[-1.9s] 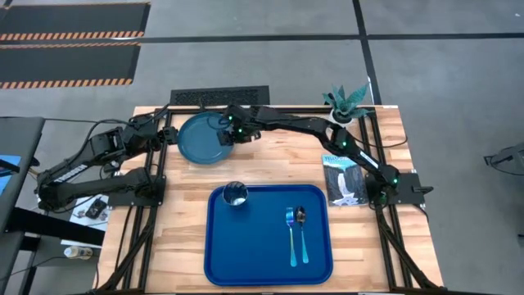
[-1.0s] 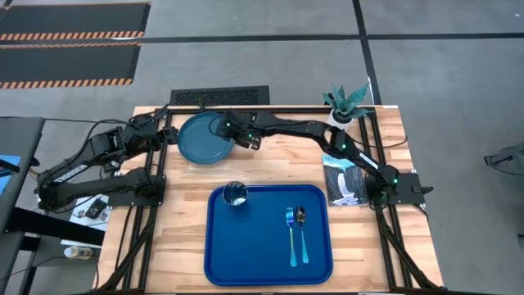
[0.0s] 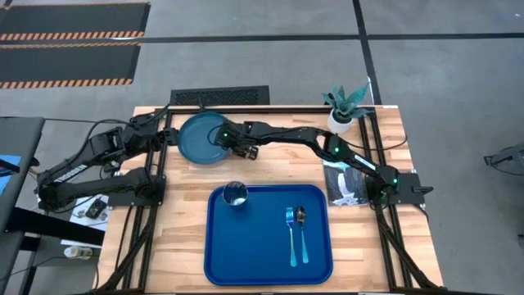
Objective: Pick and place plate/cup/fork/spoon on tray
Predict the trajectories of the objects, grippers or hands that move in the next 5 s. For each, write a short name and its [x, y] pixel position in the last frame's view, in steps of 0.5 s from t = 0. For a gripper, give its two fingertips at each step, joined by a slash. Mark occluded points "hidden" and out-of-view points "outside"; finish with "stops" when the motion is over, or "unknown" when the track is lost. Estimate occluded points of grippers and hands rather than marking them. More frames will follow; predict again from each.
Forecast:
teal plate: [206, 138] [201, 144] [202, 132] [238, 108] [273, 99] [278, 122] [281, 197] [273, 213] [266, 230] [258, 247] [254, 246]
robot's right gripper: [224, 149]/[232, 152] [228, 150]/[228, 150] [230, 136]/[230, 136] [265, 104]/[265, 104] [304, 94]/[304, 94] [314, 112]/[314, 112] [315, 172]/[316, 172] [328, 216]/[329, 216] [305, 233]/[305, 232] [286, 228]/[286, 228] [274, 234]/[275, 234]

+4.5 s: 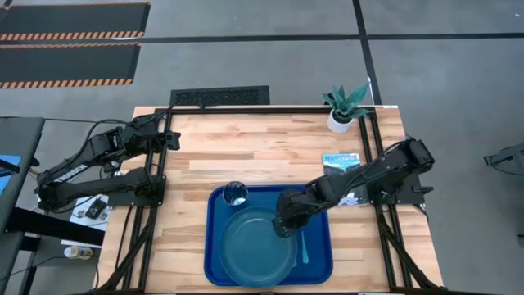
teal plate: [258, 247] [254, 246] [251, 246] [247, 246] [247, 245] stops
robot's right gripper: [286, 228]/[286, 228] [274, 234]/[275, 234] [273, 232]/[273, 232] [272, 228]/[272, 228] [270, 227]/[270, 227] stops

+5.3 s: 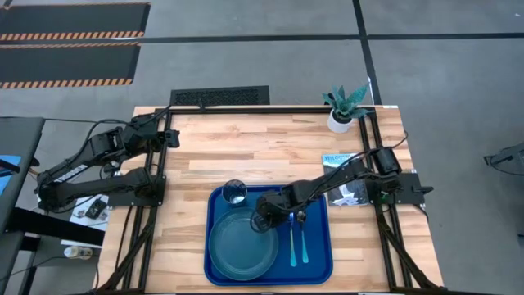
robot's left gripper: [169, 132]/[178, 132] [169, 132]/[178, 132] [169, 132]/[179, 132] [169, 132]/[178, 132] [169, 132]/[178, 132] [168, 132]/[178, 131] [168, 132]/[178, 131] [168, 132]/[178, 131] [168, 132]/[177, 131] [168, 132]/[178, 131] [186, 143]/[193, 145]
robot's right gripper: [266, 226]/[270, 223] [266, 224]/[272, 220] [262, 185]/[267, 183] [250, 193]/[254, 191] [242, 193]/[246, 191] [239, 188]/[242, 185] [268, 198]/[272, 194] [263, 213]/[267, 209] [267, 226]/[270, 222] [270, 214]/[273, 210] [274, 201]/[277, 197]

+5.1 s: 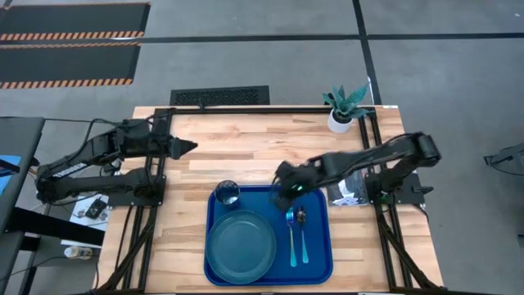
robot's left gripper: [192, 143]/[197, 145] [181, 117]/[181, 119] [180, 115]/[184, 120] [170, 123]/[174, 129] [196, 148]/[198, 152] [206, 160]/[207, 166] [207, 165]/[208, 174] [206, 160]/[208, 171] stops
robot's right gripper: [276, 197]/[280, 192] [313, 150]/[314, 144] [352, 123]/[354, 118] [343, 140]/[343, 136] [335, 153]/[335, 149] [330, 158]/[331, 153] stops

